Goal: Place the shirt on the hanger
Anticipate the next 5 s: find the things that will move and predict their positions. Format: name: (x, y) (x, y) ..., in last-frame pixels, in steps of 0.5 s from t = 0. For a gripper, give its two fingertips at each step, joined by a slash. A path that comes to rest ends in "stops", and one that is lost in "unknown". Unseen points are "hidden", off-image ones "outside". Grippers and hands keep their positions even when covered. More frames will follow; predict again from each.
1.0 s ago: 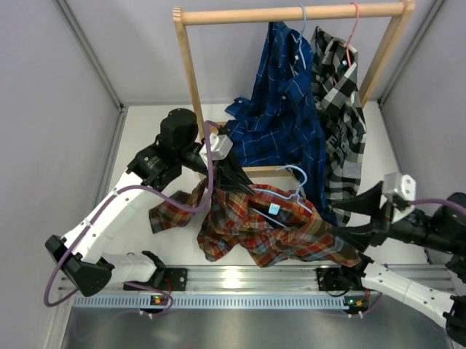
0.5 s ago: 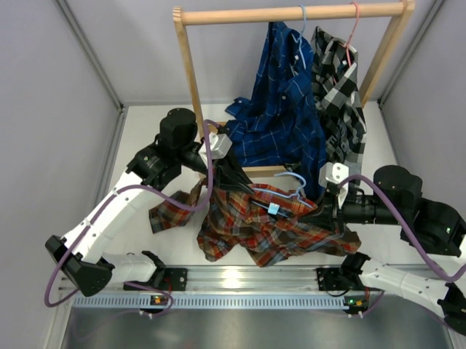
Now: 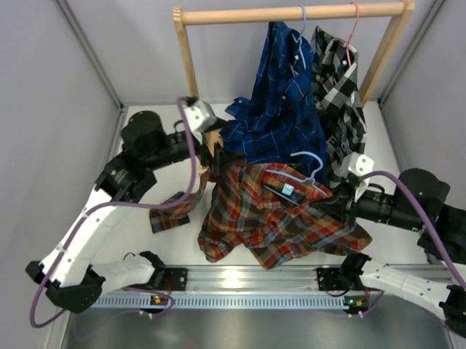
red plaid shirt: (267, 212) (280, 158) (283, 145) (263, 158) (254, 142) stops
light blue hanger: (296, 185) (313, 101) (298, 83) (262, 83) (247, 56) (235, 58) (232, 60) stops
robot's left gripper: (227, 122)/(244, 151) (131, 153)/(162, 155) (150, 173)/(179, 177) (136, 174)/(165, 172) (137, 175)/(165, 172) (136, 176)/(165, 172) (136, 176)/(165, 172) (137, 176)/(165, 172) (137, 176)/(165, 172) (123, 180)/(151, 172) (120, 181)/(148, 173)
robot's right gripper: (309, 202)/(309, 202) (335, 105)/(335, 105) (298, 121)/(299, 121) (258, 100)/(258, 100) (242, 69)/(242, 69) (226, 77)/(226, 77) (222, 76)/(222, 76) (222, 77)/(222, 77) (219, 103)/(249, 92) (329, 129)/(367, 124) (371, 176)/(409, 176)

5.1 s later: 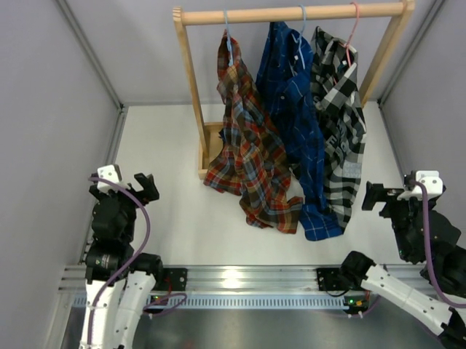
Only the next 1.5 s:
robot's right gripper: (369, 181)/(406, 181) (374, 186)/(411, 189) (374, 189)/(410, 192) unknown

